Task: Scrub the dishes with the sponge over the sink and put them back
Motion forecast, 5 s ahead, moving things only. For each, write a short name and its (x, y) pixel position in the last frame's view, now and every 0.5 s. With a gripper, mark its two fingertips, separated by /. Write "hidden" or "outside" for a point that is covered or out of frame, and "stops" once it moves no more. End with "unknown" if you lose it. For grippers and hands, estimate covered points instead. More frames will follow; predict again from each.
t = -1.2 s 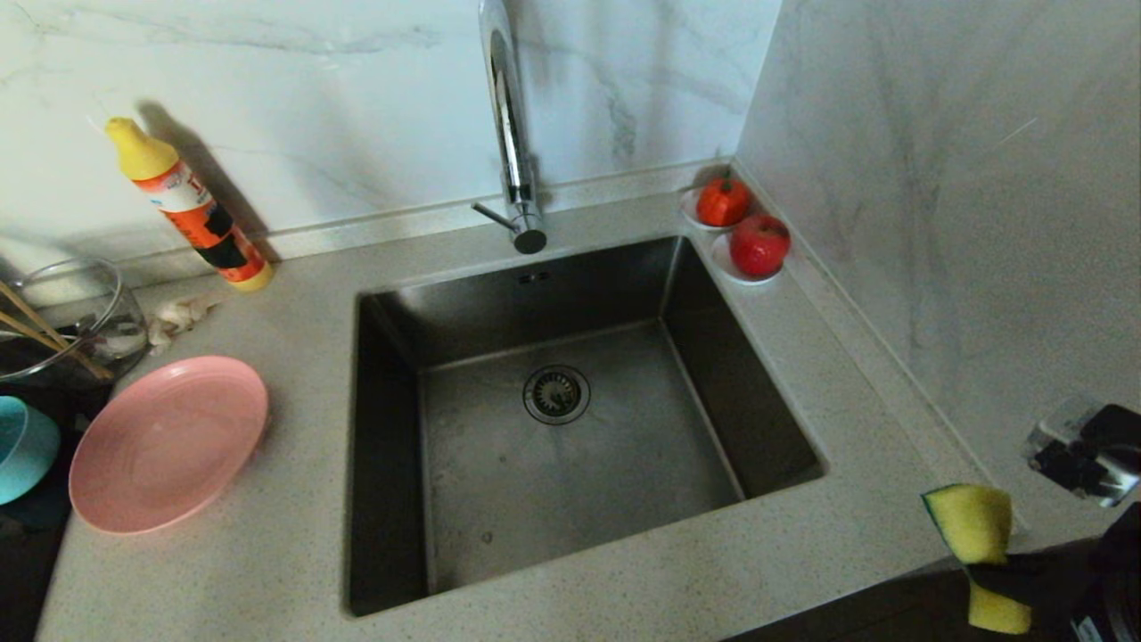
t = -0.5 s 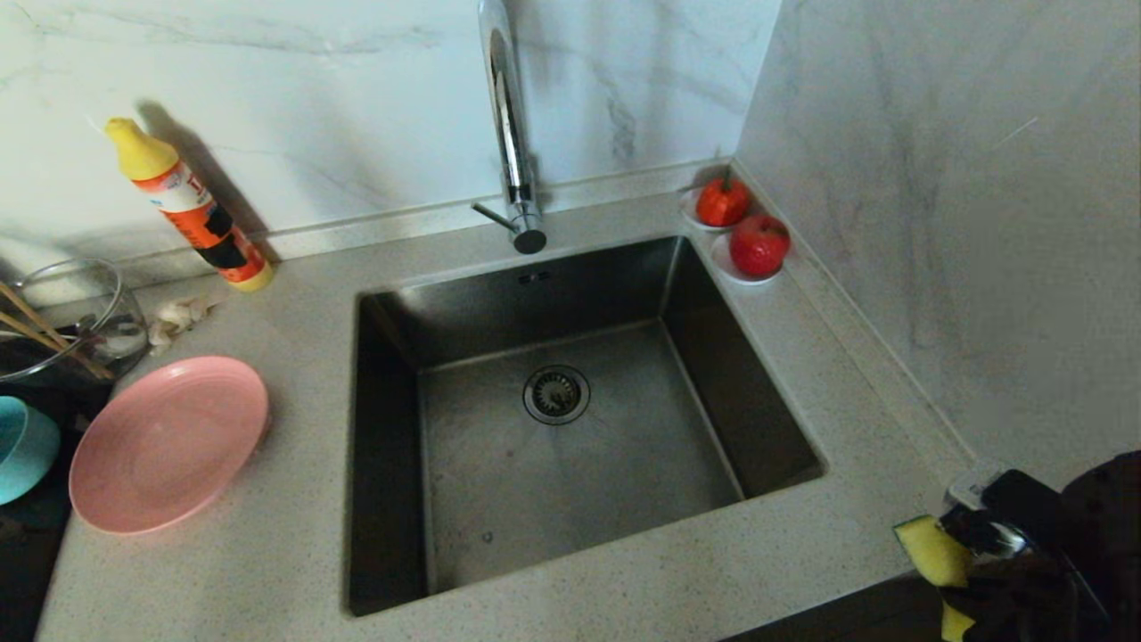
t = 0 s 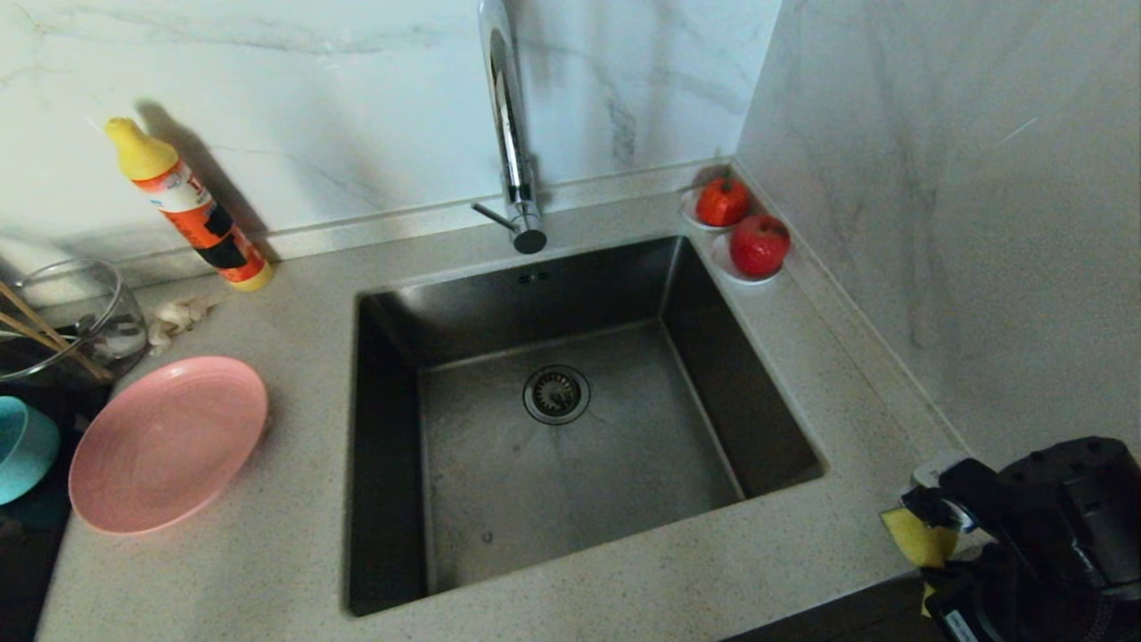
yellow sponge: (927, 558) (902, 543) (894, 516) (886, 483) (871, 478) (859, 474) stops
robot's right gripper: (915, 522)/(917, 521) (890, 519)/(892, 518) (879, 483)/(881, 482) (876, 441)/(878, 440) (859, 442)/(861, 441) (839, 449)/(881, 430) (832, 436)/(905, 404) (834, 439)/(920, 401) (858, 410)/(897, 392) (938, 390)/(940, 389) (1107, 404)/(1109, 403)

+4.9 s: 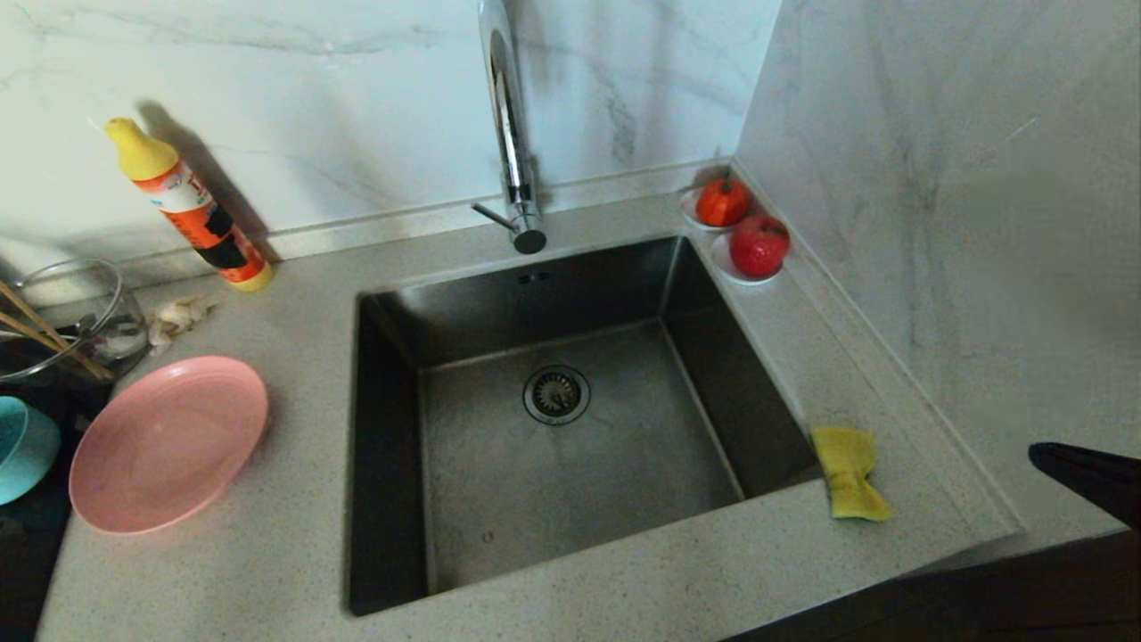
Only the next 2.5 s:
robot's right gripper: (1059, 396)/(1061, 395) outside outside outside outside outside

